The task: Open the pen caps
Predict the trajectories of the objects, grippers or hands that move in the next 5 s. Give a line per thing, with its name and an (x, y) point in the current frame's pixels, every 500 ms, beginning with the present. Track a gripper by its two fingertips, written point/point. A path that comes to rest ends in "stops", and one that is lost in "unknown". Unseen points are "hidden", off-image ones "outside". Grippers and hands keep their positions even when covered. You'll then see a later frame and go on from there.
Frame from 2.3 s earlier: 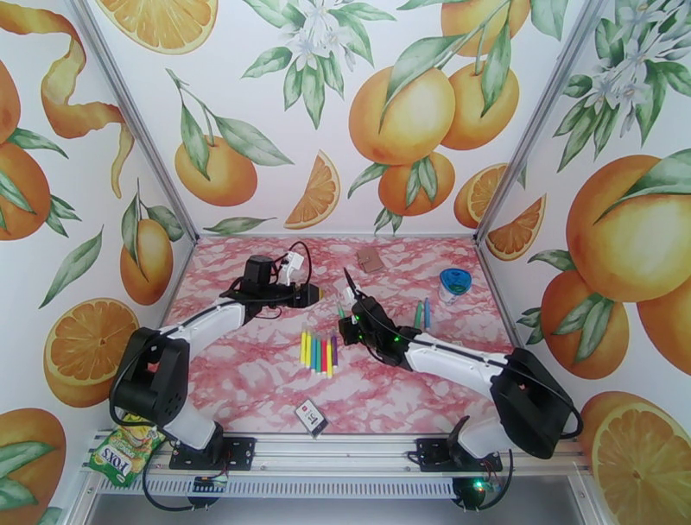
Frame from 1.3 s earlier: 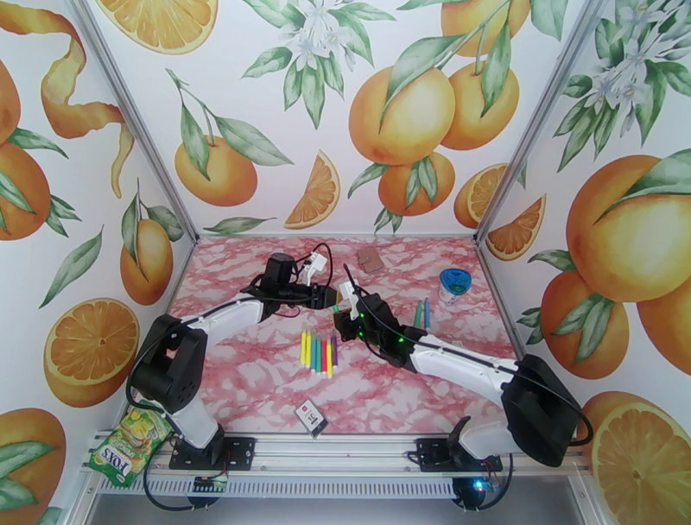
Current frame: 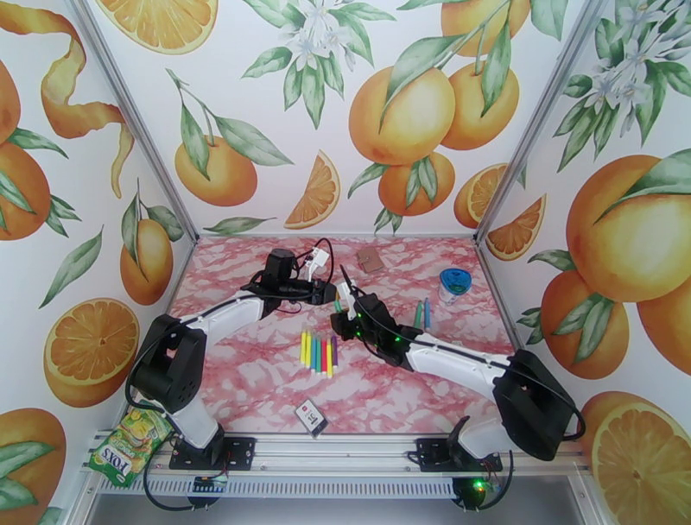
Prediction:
green marker: (343, 315) (344, 315) (344, 315) (343, 313) (345, 316) (348, 324) (362, 313) (373, 304) hidden hidden hidden
left gripper: (340, 288)/(340, 297) (341, 289)/(341, 296) (341, 289)/(341, 294) (340, 288)/(340, 291) (330, 281)/(330, 284) (309, 266)/(309, 270) (291, 277)/(291, 280) (278, 291)/(278, 294) (271, 301)/(271, 304) (265, 309)/(265, 312) (262, 314)/(262, 316)
right gripper: (335, 321)/(347, 315) (337, 320)/(346, 316) (339, 318)/(345, 315) (340, 315)/(345, 313) (342, 318)/(347, 316) (346, 328)/(351, 325) (360, 317)/(365, 316) (375, 306)/(380, 305) (387, 305)/(393, 304) (396, 310)/(401, 309) (401, 315)/(406, 314)

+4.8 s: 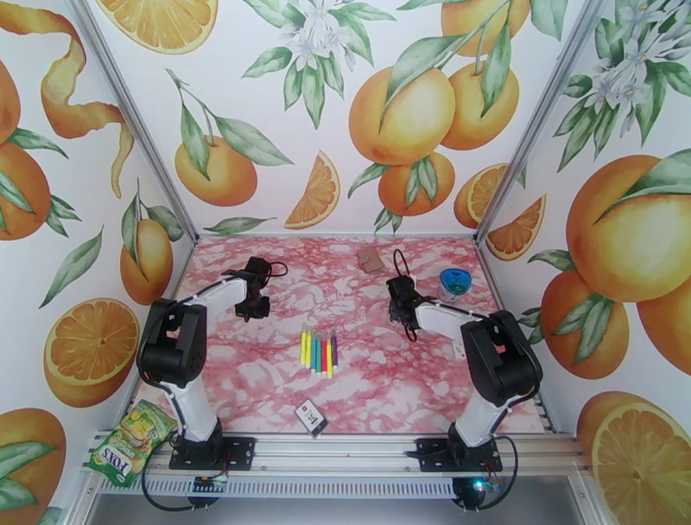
left gripper: (263, 312)/(263, 314) (261, 315)/(261, 317) (260, 315)/(260, 320) (260, 315)/(260, 320) (265, 311)/(265, 318) (277, 302)/(277, 311) (285, 297)/(285, 307) (286, 297)/(286, 307) (286, 298)/(286, 308) (287, 296)/(287, 306) (292, 296)/(292, 305)
right gripper: (399, 313)/(405, 312) (402, 316)/(408, 315) (402, 317)/(410, 315) (396, 313)/(407, 310) (378, 313)/(388, 310) (352, 328)/(361, 324) (334, 344)/(342, 341) (331, 349)/(339, 346) (331, 351)/(340, 348) (337, 350)/(343, 348) (338, 346)/(343, 344)

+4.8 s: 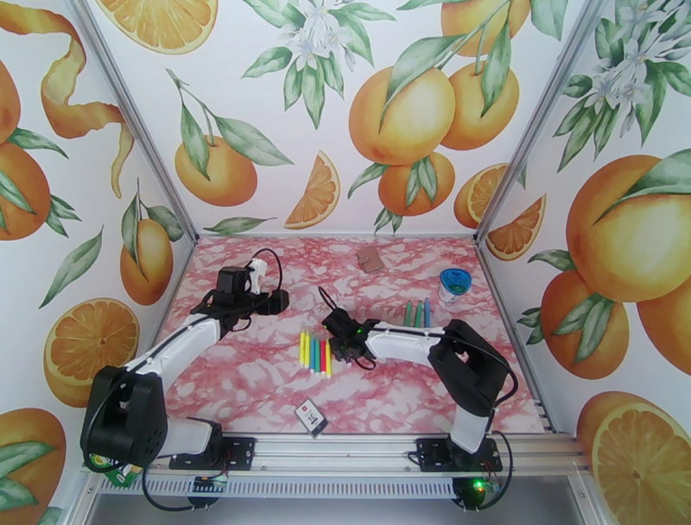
purple marker: (340, 348) (340, 339) (336, 328) (331, 321) (329, 320) (327, 319) (327, 319) (327, 319) (327, 317) (327, 317) (330, 325)
left gripper: (289, 296)/(289, 306) (296, 295)/(296, 305) (309, 295)/(309, 305) (321, 295)/(321, 304) (323, 294)/(323, 304) (325, 293)/(325, 303) (326, 293)/(326, 301) (326, 292)/(326, 298) (326, 291)/(326, 295) (326, 291)/(326, 294) (309, 275)/(309, 278)
right gripper: (338, 349)/(343, 347) (338, 342)/(343, 340) (334, 332)/(339, 330) (328, 325)/(334, 323) (326, 324)/(332, 321) (324, 322)/(330, 320) (322, 324)/(330, 321) (322, 325)/(331, 321) (325, 323)/(331, 320) (326, 322)/(331, 320) (329, 330)/(334, 328)

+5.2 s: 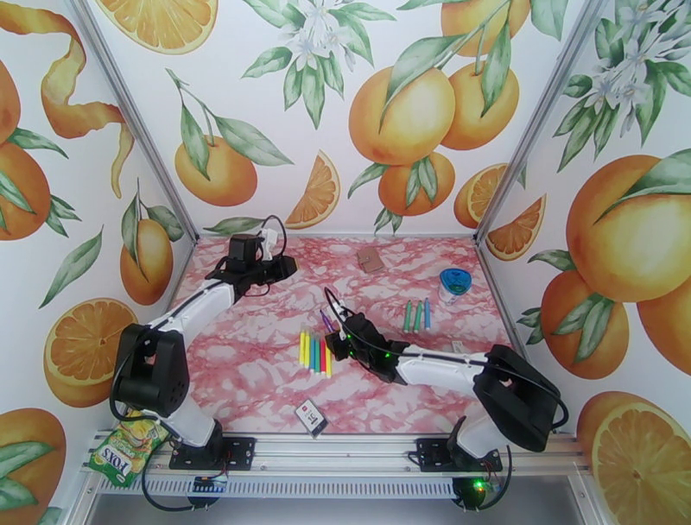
purple marker: (331, 329) (341, 321) (357, 305) hidden hidden hidden hidden hidden hidden hidden hidden
left gripper: (298, 266)/(298, 269) (290, 278)/(290, 282) (280, 291)/(280, 295) (271, 301)/(271, 305) (269, 312)/(269, 314) (268, 319)/(268, 322) (268, 321)/(268, 325) (268, 320)/(268, 325) (268, 319)/(268, 324) (274, 312)/(273, 319) (285, 302)/(284, 311)
right gripper: (330, 335)/(336, 333) (340, 327)/(345, 325) (358, 312)/(364, 310) (374, 307)/(380, 306) (384, 310)/(389, 308) (390, 314)/(396, 312) (395, 316)/(401, 315) (397, 317)/(404, 315) (396, 315)/(406, 313) (391, 310)/(400, 308) (374, 314)/(382, 311)

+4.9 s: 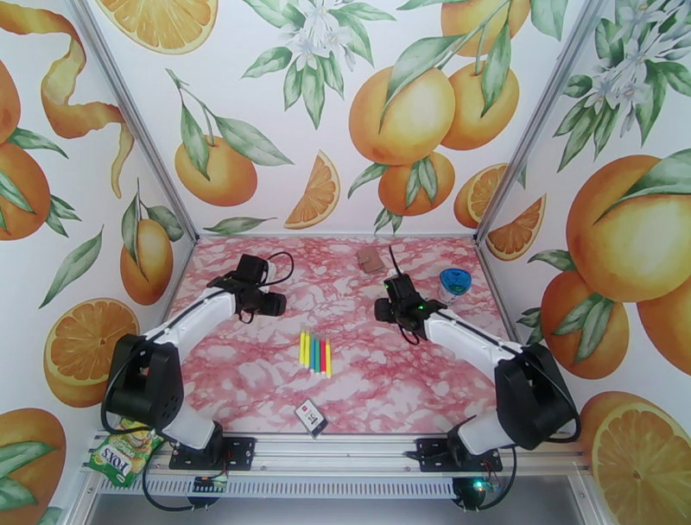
yellow marker: (328, 359) (328, 359) (328, 359) (328, 359) (331, 358) (334, 356) (338, 355) (340, 352) (338, 338) (330, 326) (325, 322)
left gripper: (285, 302)/(284, 311) (286, 299)/(286, 308) (288, 296)/(288, 305) (287, 296)/(287, 306) (286, 298)/(286, 308) (285, 299)/(285, 309) (285, 299)/(285, 309) (289, 297)/(289, 307) (295, 293)/(295, 302) (304, 289)/(304, 299) (318, 294)/(318, 304)
right gripper: (378, 310)/(387, 307) (356, 329)/(365, 326) (335, 348)/(343, 345) (323, 358)/(331, 354) (325, 358)/(335, 354) (329, 356)/(338, 354) (335, 355)/(341, 352) (337, 352)/(342, 350) (335, 339)/(341, 337) (327, 329)/(333, 326) (322, 325)/(328, 322)

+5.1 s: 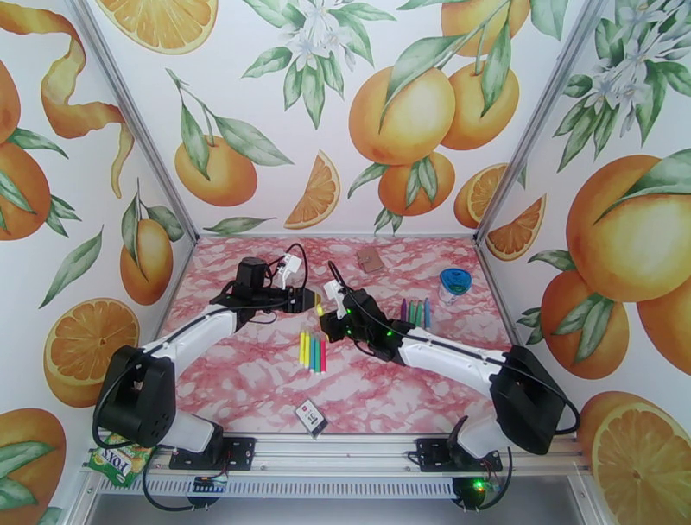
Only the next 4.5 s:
yellow marker: (324, 322) (323, 322) (323, 322) (324, 319) (324, 317) (325, 319) (333, 330) (347, 317) hidden hidden
left gripper: (320, 295)/(320, 305) (321, 293)/(321, 302) (321, 293)/(321, 301) (322, 293)/(322, 299) (322, 292)/(322, 296) (320, 288)/(320, 291) (307, 270)/(307, 273) (294, 285)/(294, 289) (285, 302)/(285, 306) (280, 313)/(280, 317)
right gripper: (322, 324)/(327, 322) (321, 324)/(326, 322) (319, 324)/(326, 322) (317, 324)/(327, 319) (320, 321)/(327, 317) (322, 321)/(328, 318) (330, 331)/(336, 329) (346, 318)/(351, 316) (364, 310)/(370, 309) (374, 308)/(379, 307)

